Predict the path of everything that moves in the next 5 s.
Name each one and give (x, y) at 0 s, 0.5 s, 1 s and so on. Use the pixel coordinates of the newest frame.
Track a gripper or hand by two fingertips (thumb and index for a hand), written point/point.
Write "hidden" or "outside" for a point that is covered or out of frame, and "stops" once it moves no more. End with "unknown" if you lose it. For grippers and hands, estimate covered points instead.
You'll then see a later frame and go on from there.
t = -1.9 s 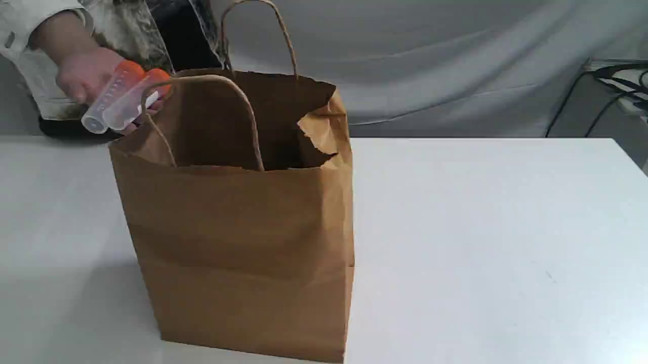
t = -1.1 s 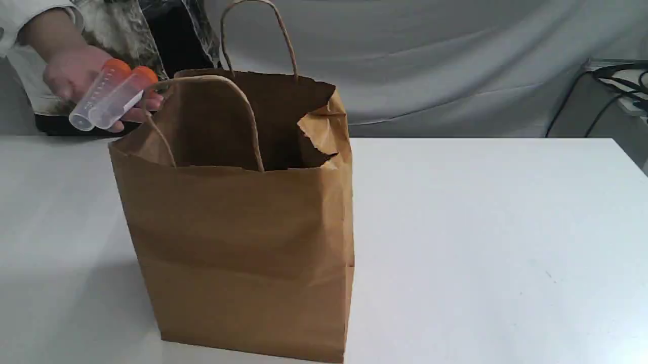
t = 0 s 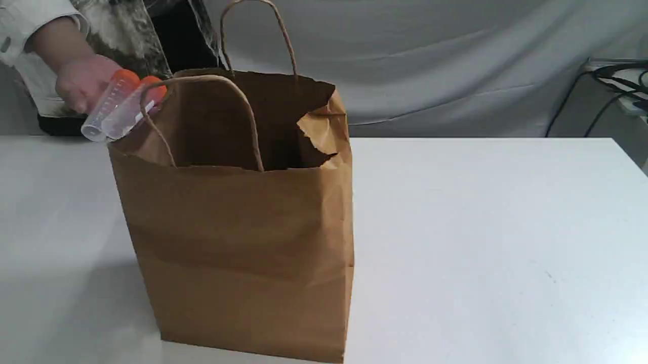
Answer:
brown paper bag: (245, 210) (245, 210) (245, 210) (245, 210) (245, 210) (245, 210) (245, 210) (243, 211) (214, 214) (221, 216) (234, 217)
left gripper: outside outside outside (184, 30)/(206, 19) (190, 55)/(210, 40) (196, 85)/(216, 67) (200, 99)/(217, 78) (200, 109)/(210, 93) (188, 94)/(194, 87) (190, 97)/(195, 91) (193, 102)/(197, 95)
hand on the left: (81, 108)/(126, 138) (74, 107)/(121, 137) (79, 109)/(125, 139) (80, 111)/(126, 140) (76, 108)/(122, 139) (71, 104)/(118, 136) (71, 107)/(120, 139) (67, 106)/(118, 140) (74, 109)/(118, 136) (79, 110)/(120, 137) (83, 111)/(122, 138)

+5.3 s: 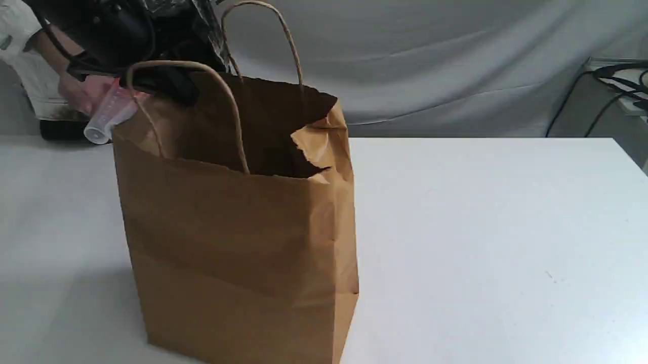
brown paper bag: (241, 217) (244, 217) (242, 217) (239, 215) (234, 216) (230, 216) (235, 216) (243, 216) (245, 216) (245, 215) (254, 210)
left gripper: (193, 102)/(197, 96) (194, 102)/(198, 96) (193, 103)/(197, 97) (193, 104)/(198, 98) (194, 106)/(198, 100) (194, 108)/(198, 102) (197, 112)/(201, 106) (200, 117)/(204, 111) stops
right gripper: outside outside (382, 126)/(435, 84) (362, 116)/(380, 76) (339, 103)/(360, 64) (315, 90)/(340, 52) (243, 124)/(276, 74) (167, 162)/(209, 98) (194, 119)/(240, 62) (195, 126)/(234, 82) (198, 116)/(226, 87)
hand on the left: (85, 111)/(124, 138) (87, 111)/(125, 138) (89, 113)/(126, 139) (90, 113)/(127, 139) (91, 114)/(127, 139) (91, 114)/(128, 139) (93, 115)/(129, 140) (95, 115)/(132, 140) stops

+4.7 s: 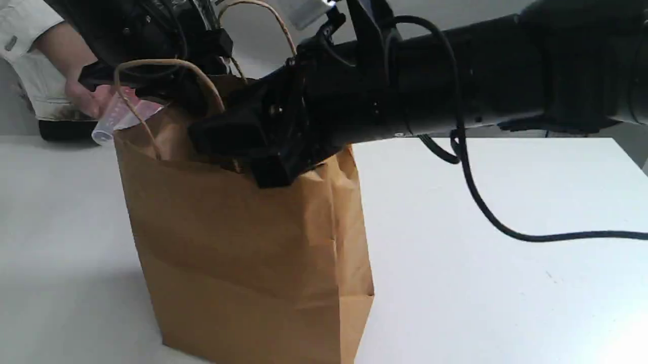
brown paper bag: (245, 214) (260, 208) (275, 201) (290, 194) (303, 187) (311, 179) (316, 176) (309, 177) (267, 179) (243, 193) (245, 200)
clear tube with orange cap: (114, 112) (119, 111) (125, 109) (128, 108) hidden hidden (177, 38) hidden hidden hidden hidden
clear tube with orange cap: (138, 114) (142, 112) (147, 110) (150, 109) hidden hidden (198, 42) hidden hidden hidden hidden
left gripper: (201, 116)/(206, 110) (198, 120)/(202, 114) (195, 124)/(199, 118) (192, 130)/(196, 123) (187, 137)/(191, 131) (188, 134)/(192, 128) (191, 131)/(195, 125) (186, 127)/(190, 121) (160, 107)/(166, 100) (158, 97)/(148, 96) (168, 85)/(128, 91)
right gripper: (190, 136)/(225, 101) (204, 102)/(226, 78) (217, 66)/(228, 55) (225, 39)/(229, 35) (225, 22)/(229, 18) (236, 15)/(241, 10) (251, 12)/(256, 6) (261, 13)/(266, 7) (277, 57)/(282, 49) (286, 93)/(292, 83) (284, 96)/(294, 77)
hand on the left: (96, 115)/(132, 140) (100, 113)/(136, 136) (104, 110)/(139, 132) (106, 108)/(142, 129) outside outside (195, 31)/(220, 52) (235, 13)/(254, 26) (95, 120)/(95, 136) (82, 128)/(80, 141) (74, 134)/(70, 144)

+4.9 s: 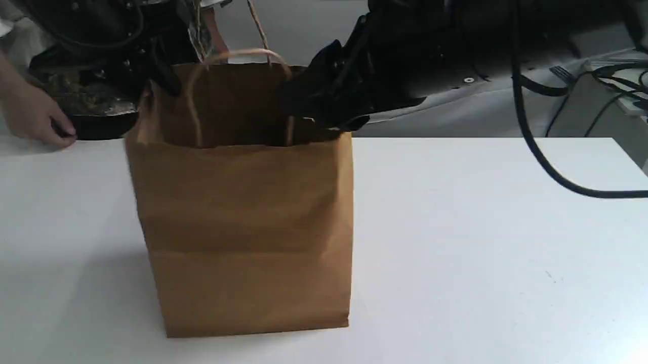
left gripper: (177, 94)/(139, 98) (132, 49)/(85, 60) outside outside outside outside outside outside outside outside outside
right gripper: (280, 101)/(291, 81) (298, 76)/(308, 63) (340, 45)/(349, 37) outside outside outside outside outside outside outside outside
hand on the left: (74, 133)/(71, 144) (75, 135)/(69, 146) (76, 136)/(67, 148) (88, 124)/(82, 135) (104, 107)/(103, 117) (146, 75)/(143, 86) (193, 36)/(185, 45) (106, 82)/(97, 85) (104, 87)/(95, 88) (62, 98)/(51, 100) (30, 102)/(22, 104)
hand on the right: (216, 61)/(223, 67) (216, 61)/(223, 67) (217, 61)/(224, 67) (239, 58)/(246, 65) (266, 57)/(271, 63) (287, 61)/(292, 67) (297, 61)/(302, 67) (293, 65)/(301, 71) (277, 65)/(285, 71) (236, 68)/(245, 75) (213, 70)/(222, 77)

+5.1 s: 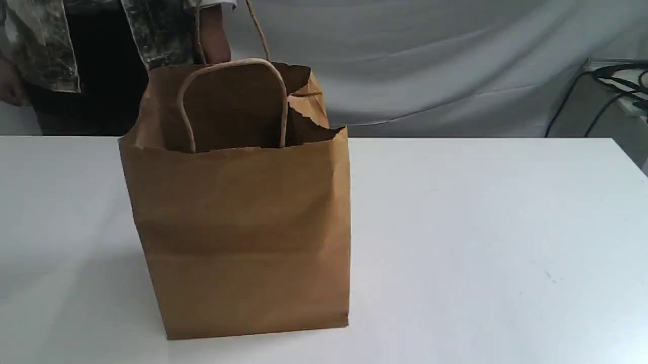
hand on the right: (210, 71)/(219, 78) (202, 71)/(211, 78) (196, 71)/(205, 78) (194, 71)/(204, 78) outside outside outside outside outside outside outside

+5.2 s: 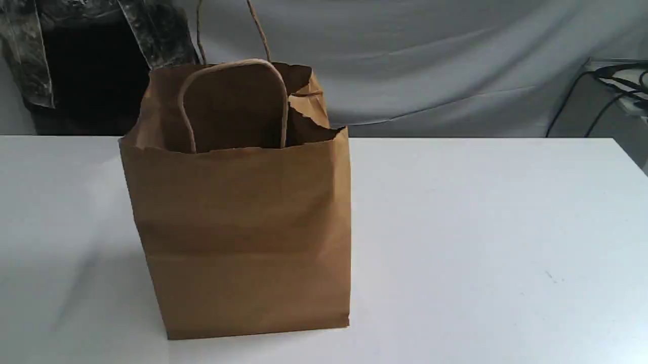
right gripper: outside (590, 286)/(603, 266) (565, 342)/(579, 320) (592, 324)/(606, 304) outside outside outside outside outside outside outside

